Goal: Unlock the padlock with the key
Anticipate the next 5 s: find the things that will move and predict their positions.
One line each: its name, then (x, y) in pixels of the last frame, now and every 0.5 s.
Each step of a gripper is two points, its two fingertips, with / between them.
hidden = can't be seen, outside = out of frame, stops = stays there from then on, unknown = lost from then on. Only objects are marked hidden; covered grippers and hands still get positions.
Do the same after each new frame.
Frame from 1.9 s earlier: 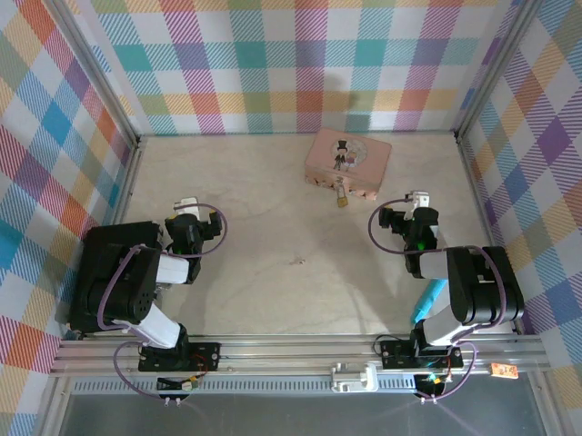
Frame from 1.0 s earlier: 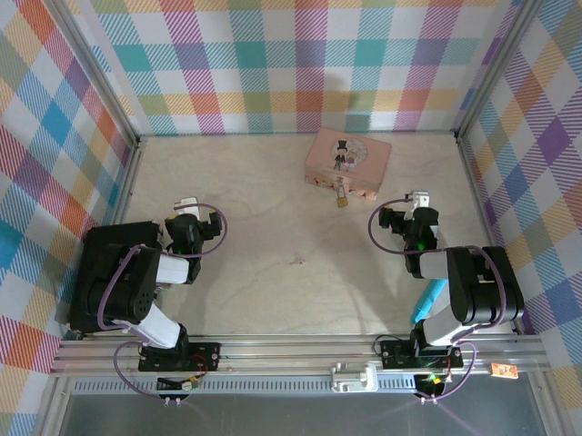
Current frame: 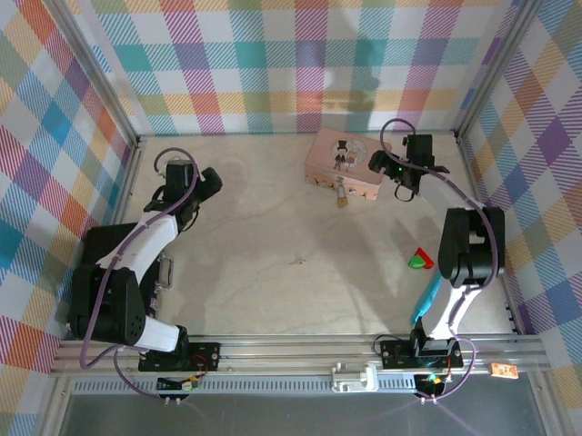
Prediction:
pink tin box: (347, 163) (338, 164) (305, 173) (283, 180) stops
brass padlock: (342, 198) (336, 198) (316, 204) (297, 212) (297, 212) (297, 212) (297, 212) (297, 212) (297, 212) (297, 212) hidden
robot's left gripper: (184, 195)/(211, 178) (223, 222)/(249, 207) (232, 218)/(257, 203) (234, 223)/(260, 208) (228, 222)/(251, 204) (228, 225)/(250, 205) (224, 226)/(246, 206) (224, 225)/(246, 205) (250, 220)/(271, 203) (288, 230)/(296, 205) (303, 228)/(303, 206)
robot's right gripper: (376, 163)/(401, 175) (361, 165)/(378, 172) (323, 176)/(338, 176) (308, 177)/(328, 175) (308, 233)/(326, 229) (299, 259)/(312, 259) (295, 260)/(305, 261) (301, 260)/(302, 260) (307, 241)/(307, 241) (309, 220)/(310, 220) (298, 218)/(298, 218)

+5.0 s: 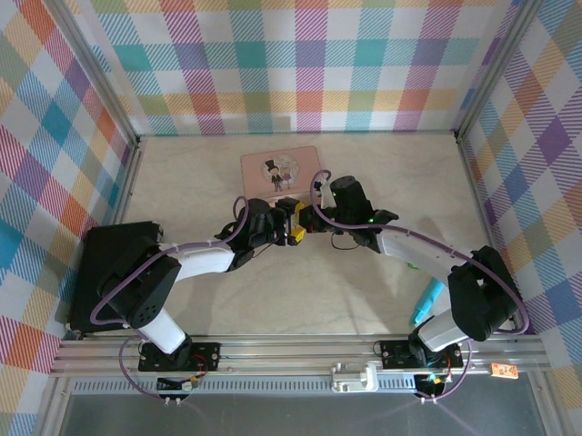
robot's left gripper: (303, 228)/(303, 206) (301, 223)/(300, 213) (301, 217)/(301, 217) (294, 186)/(294, 186) (299, 190)/(299, 190) (300, 192)/(300, 191) (300, 195)/(300, 195) (293, 198)/(299, 192) (288, 189)/(295, 183) (296, 198)/(303, 193) (304, 202)/(307, 199)
robot's right gripper: (298, 218)/(298, 218) (301, 223)/(301, 223) (302, 220)/(307, 220) (304, 220)/(311, 220) (297, 213)/(301, 212) (296, 213)/(300, 212) (294, 209)/(296, 209) (295, 211)/(295, 211) (308, 206)/(309, 206) (308, 209)/(308, 209) (306, 211)/(306, 210)

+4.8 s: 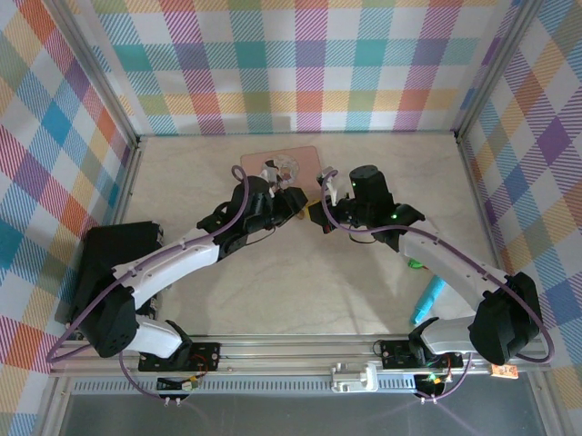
small key on ring: hidden hidden (313, 203) (311, 202) (309, 202) (308, 203) (308, 206) (310, 209) (313, 211) (313, 210) (308, 238)
robot's left gripper: (301, 202)/(307, 197) (305, 200)/(305, 200) (309, 194)/(309, 194) (309, 189)/(310, 189) (309, 188)/(309, 188) (308, 189)/(308, 189) (300, 189)/(307, 188) (293, 199)/(304, 195) (305, 201)/(311, 198) (311, 197)/(311, 197) (300, 200)/(300, 200)
robot's right gripper: (306, 210)/(306, 210) (306, 211)/(306, 210) (321, 191)/(329, 188) (316, 199)/(320, 201) (310, 198)/(311, 201) (308, 199)/(308, 200) (309, 205)/(309, 205) (313, 212)/(313, 212) (314, 211)/(314, 211) (313, 211)/(315, 209) (317, 213)/(324, 210)

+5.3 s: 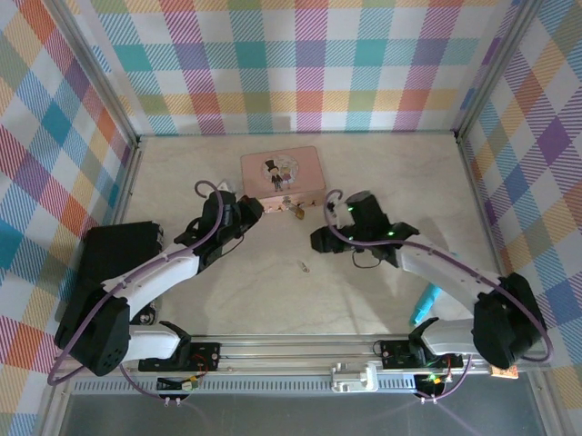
small key on ring: (304, 266) hidden hidden hidden hidden hidden hidden (309, 225) (308, 224) (308, 215) (307, 212)
robot's left gripper: (260, 204)/(260, 204) (246, 216)/(252, 210) (243, 216)/(248, 210) (242, 215)/(247, 208) (241, 216)/(246, 209) (243, 216)/(248, 210) (259, 214)/(263, 208) (285, 203)/(289, 195) (302, 200)/(304, 194) (305, 200)/(306, 195) (307, 201)/(308, 197)
robot's right gripper: (311, 241)/(323, 239) (296, 268)/(312, 264) (304, 271)/(317, 268) (300, 271)/(314, 269) (305, 269)/(312, 268) (312, 269)/(312, 269) (315, 245)/(315, 245) (311, 225)/(311, 225) (310, 223)/(310, 223) (312, 211)/(312, 211) (310, 209)/(310, 209)

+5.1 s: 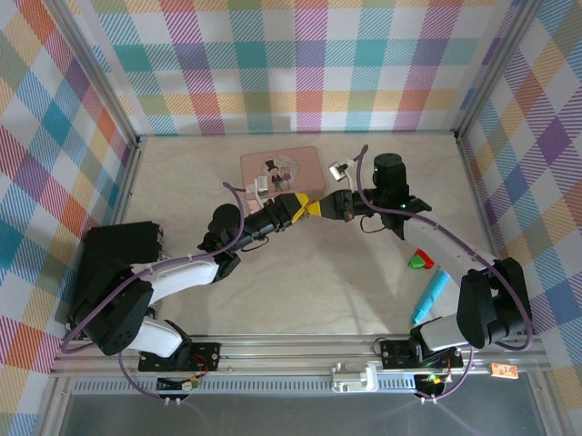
small key on ring: (306, 212) (303, 209) (298, 206) (297, 205) (297, 202) (296, 202) (293, 201) (300, 205) (316, 215) (330, 223) (338, 225)
robot's left gripper: (307, 202)/(308, 198) (308, 200)/(308, 200) (291, 194)/(291, 194) (296, 197)/(296, 197) (298, 191)/(298, 191) (296, 192)/(296, 192) (294, 190)/(294, 190) (286, 189)/(296, 188) (263, 208)/(281, 199) (276, 228)/(295, 221) (289, 217)/(304, 210)
robot's right gripper: (310, 209)/(310, 209) (310, 208)/(310, 208) (315, 213)/(321, 212) (303, 212)/(307, 210) (296, 206)/(298, 205) (295, 203)/(295, 203) (295, 204)/(295, 204) (295, 204)/(295, 204) (306, 220)/(306, 220) (338, 226)/(338, 226) (341, 230)/(342, 230)

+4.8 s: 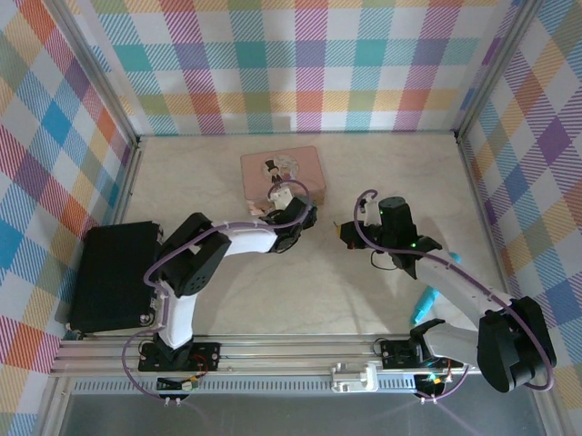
pink tin box: (283, 180) (283, 179) (283, 179) (278, 178) (286, 176) (294, 173) stops
small key on ring: (336, 225) (339, 223) (339, 225) (331, 232) (321, 239) (313, 224) (314, 221) stops
robot's left gripper: (290, 216)/(306, 209) (292, 212)/(303, 206) (302, 210)/(304, 208) (298, 214)/(300, 212) (304, 214)/(306, 213) (310, 208)/(311, 206) stops
robot's right gripper: (340, 229)/(340, 229) (343, 228)/(343, 228) (343, 230)/(344, 230) (337, 234)/(337, 234) (323, 242)/(323, 242) (316, 228)/(316, 228) (317, 223)/(317, 223) stops

